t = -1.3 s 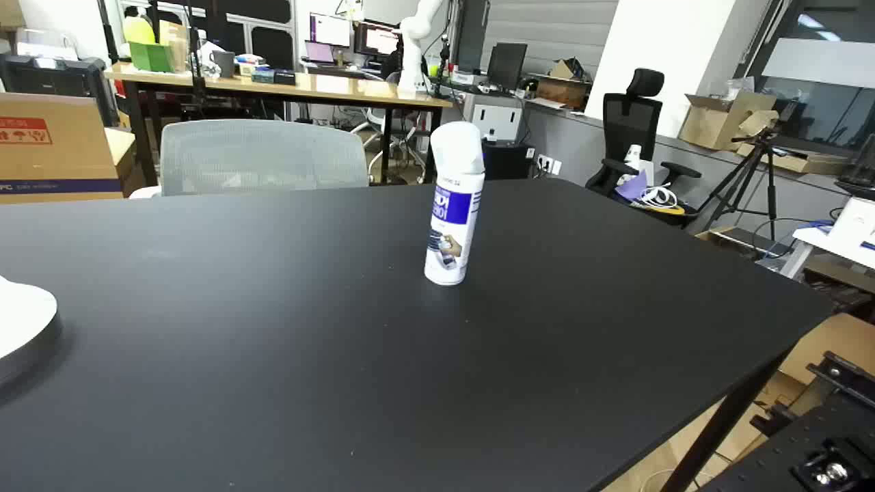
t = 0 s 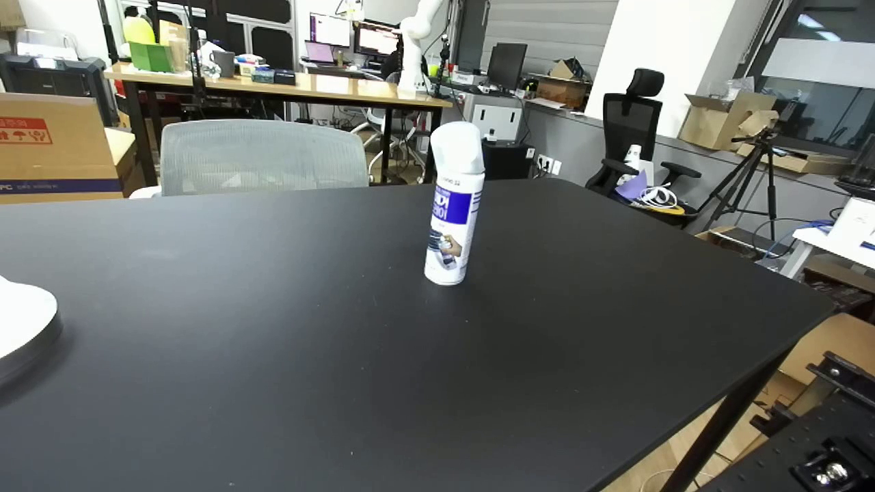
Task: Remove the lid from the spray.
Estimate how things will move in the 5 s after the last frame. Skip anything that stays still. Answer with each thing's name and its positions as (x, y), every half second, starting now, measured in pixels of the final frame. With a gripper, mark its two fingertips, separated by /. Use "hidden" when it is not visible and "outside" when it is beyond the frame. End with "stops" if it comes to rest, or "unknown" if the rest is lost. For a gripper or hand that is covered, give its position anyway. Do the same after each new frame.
gripper: outside (629, 8)/(557, 19) (579, 41)/(520, 55) (567, 53)/(511, 67) (534, 75)/(488, 101) (490, 93)/(446, 121) (475, 107)/(432, 136) (479, 113)/(439, 142) (475, 117)/(436, 146) (471, 124)/(439, 148) (467, 128)/(440, 148)

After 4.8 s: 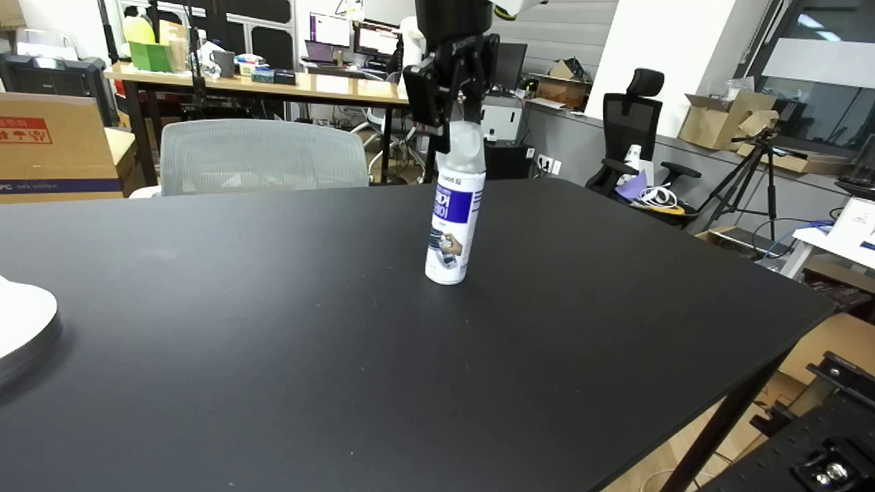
translucent plastic spray lid: (459, 146) (452, 138) (443, 96) (496, 82) (546, 108) (560, 133) (561, 146) (562, 172) (546, 190) (533, 207) (529, 221)
gripper: (468, 128)/(442, 148) (460, 122)/(431, 139) (458, 76)/(423, 87) (516, 59)/(480, 67) (572, 89)/(538, 95) (578, 126)/(553, 130) (580, 131)/(552, 135) (579, 161)/(549, 164) (562, 178)/(532, 180) (548, 198)/(519, 200) (542, 210)/(514, 212)

